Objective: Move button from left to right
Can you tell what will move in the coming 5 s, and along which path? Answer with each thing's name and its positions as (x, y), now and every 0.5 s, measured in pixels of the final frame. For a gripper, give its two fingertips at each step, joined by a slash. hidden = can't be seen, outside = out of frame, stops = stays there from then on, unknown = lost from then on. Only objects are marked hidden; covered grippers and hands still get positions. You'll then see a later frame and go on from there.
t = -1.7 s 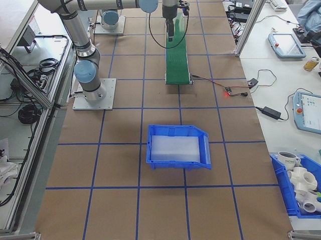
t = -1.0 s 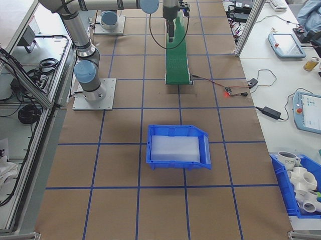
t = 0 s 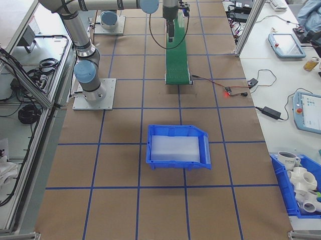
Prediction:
green push button with white body: hidden (176, 18) (176, 20) (176, 23) (177, 27) (177, 30) (177, 34) (177, 38) (178, 42) (178, 46) (179, 50)
black robot gripper: (171, 43)/(171, 40) (171, 43)/(171, 40) (171, 43)/(171, 40) (171, 43)/(171, 40) (171, 43)/(171, 40) (171, 43)/(171, 40) (173, 43)/(173, 41) (176, 44)/(176, 41) (178, 46)/(178, 43) (181, 50)/(181, 47) (181, 50)/(181, 47)

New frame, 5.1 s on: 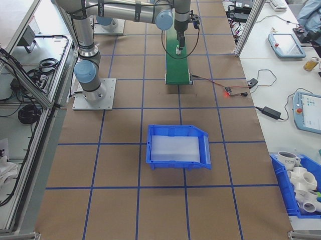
green push button with white body: (179, 50) (179, 55) (179, 60) (179, 66) (183, 73) (190, 82) (189, 102) (186, 125) (183, 145) (183, 147) (183, 148)
black robot gripper: (181, 50)/(181, 47) (183, 56)/(183, 52) (184, 61)/(185, 57) (183, 68)/(183, 64) (185, 77)/(186, 73) (192, 86)/(192, 82) (191, 106)/(191, 103) (188, 129)/(188, 125) (186, 149)/(185, 144) (185, 136)/(184, 131) (183, 123)/(182, 118)

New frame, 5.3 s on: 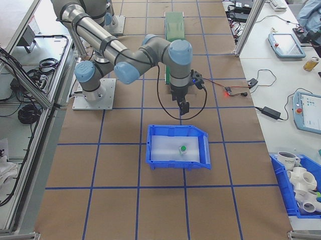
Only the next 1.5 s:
black robot gripper: (183, 115)/(182, 110) (178, 86)/(177, 82) (173, 57)/(173, 54) (170, 37)/(170, 34)

